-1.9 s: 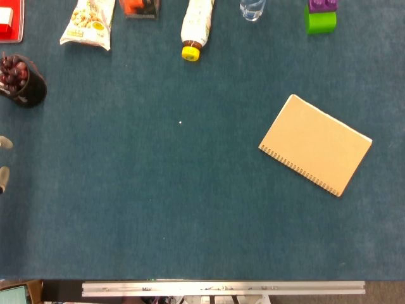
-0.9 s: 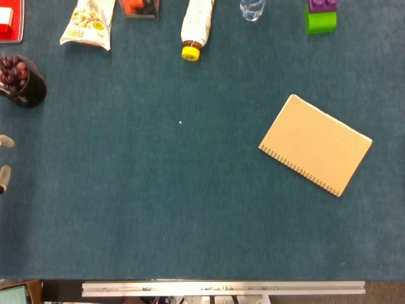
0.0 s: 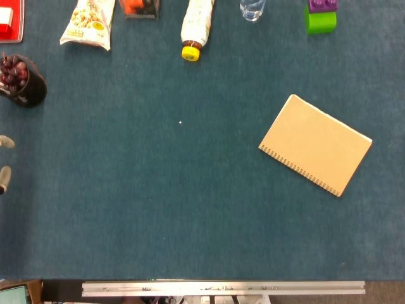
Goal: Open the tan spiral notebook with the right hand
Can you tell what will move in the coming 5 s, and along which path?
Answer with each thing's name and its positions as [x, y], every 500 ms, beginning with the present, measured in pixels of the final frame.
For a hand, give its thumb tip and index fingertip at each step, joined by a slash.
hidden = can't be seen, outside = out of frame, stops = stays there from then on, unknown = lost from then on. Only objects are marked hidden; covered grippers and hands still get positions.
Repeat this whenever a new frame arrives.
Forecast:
tan spiral notebook: [316, 145] [316, 145] [316, 145] [316, 145] [315, 145] [311, 147] [302, 151] [293, 155] [292, 156] stops
right robot hand: outside [404, 158]/[390, 125] [392, 152]/[373, 127] [385, 153]/[365, 130] [377, 154]/[357, 133] [368, 159]/[346, 140] [363, 165]/[338, 149] [358, 173]/[330, 158] [360, 171]/[330, 154] [349, 168]/[319, 149] [316, 165]/[286, 146]

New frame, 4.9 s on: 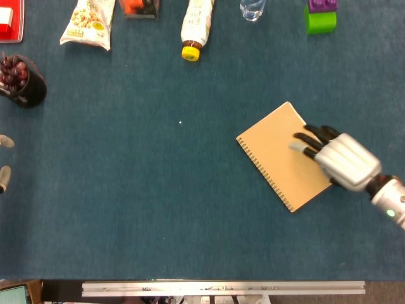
tan spiral notebook: [290, 156] [290, 156] [290, 156] [290, 156] [293, 157] [296, 157] [299, 158] [299, 158] [301, 158] [311, 160] [314, 161]
right robot hand: [320, 165]/[290, 146] [300, 165]/[270, 148] [283, 164]/[251, 148] [271, 165]/[238, 149] [271, 164]/[239, 149] [278, 160]/[247, 145] [287, 157]/[256, 142] [279, 161]/[249, 146] [276, 163]/[246, 148] [292, 160]/[262, 145] [310, 162]/[279, 146]

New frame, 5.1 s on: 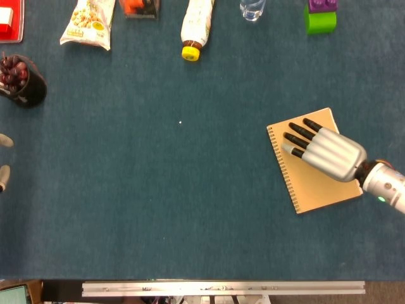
tan spiral notebook: [314, 161] [314, 161] [316, 161] [323, 163] [327, 164] stops
right robot hand: [313, 162]/[282, 146] [297, 159]/[266, 142] [303, 156]/[272, 138] [317, 157]/[287, 140] [330, 158]/[299, 141] [318, 159]/[288, 142] [315, 157]/[284, 140] [322, 154]/[292, 136] [342, 158]/[309, 137] [367, 165]/[332, 144] [375, 172]/[338, 151]

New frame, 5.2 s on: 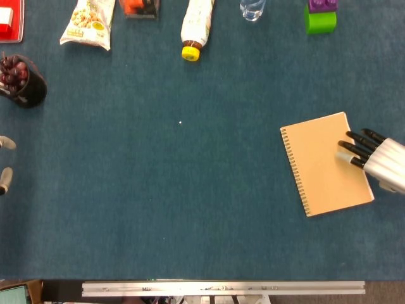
tan spiral notebook: [327, 164] [327, 164] [327, 164] [324, 164] [320, 161] [317, 159] [317, 160] [319, 161] [340, 165] [362, 169] [356, 169]
right robot hand: [374, 174]/[337, 155] [369, 176]/[332, 155] [366, 175]/[328, 154] [363, 174]/[325, 151] [359, 172]/[325, 149] [356, 171]/[326, 152] [356, 171]/[331, 157] [356, 171]/[338, 161] [377, 174]/[359, 163] [386, 176]/[370, 170] [357, 177]/[334, 164]

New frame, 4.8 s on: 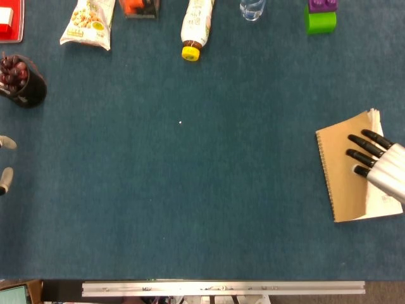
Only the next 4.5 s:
tan spiral notebook: [358, 168] [353, 170] [341, 173] [327, 176] stops
right robot hand: [371, 176]/[353, 168] [336, 178]/[304, 157] [309, 183]/[277, 159] [297, 185]/[266, 163] [306, 175]/[286, 159] [344, 161]/[334, 147] [389, 152]/[382, 133] outside outside outside

